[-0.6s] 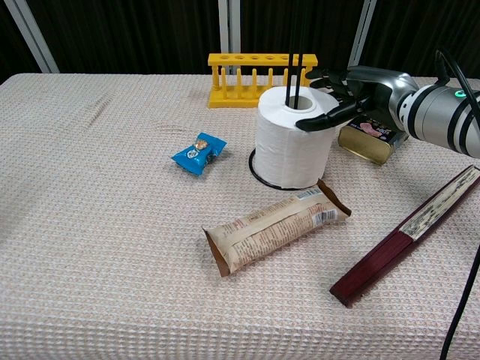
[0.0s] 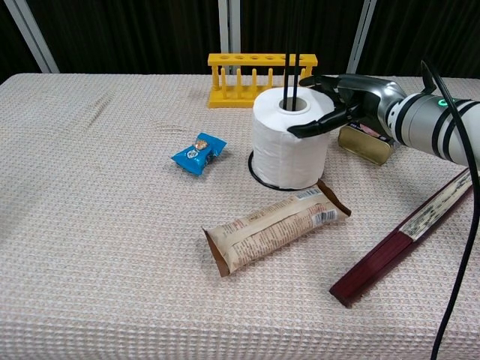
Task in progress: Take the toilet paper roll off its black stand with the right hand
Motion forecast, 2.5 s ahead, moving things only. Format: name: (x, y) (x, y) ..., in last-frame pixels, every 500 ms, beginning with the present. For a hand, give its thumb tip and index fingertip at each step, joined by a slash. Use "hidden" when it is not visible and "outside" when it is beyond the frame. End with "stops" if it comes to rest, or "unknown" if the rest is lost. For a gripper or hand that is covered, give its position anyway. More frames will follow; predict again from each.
white toilet paper roll: (291, 138) (292, 133) (282, 51) hidden (469, 31) (461, 63)
black wire stand: (287, 136) (288, 134) (273, 131) (263, 129) stops
right robot hand: (288, 130)/(299, 83) (288, 124)/(301, 84) outside outside outside (470, 68)/(478, 41)

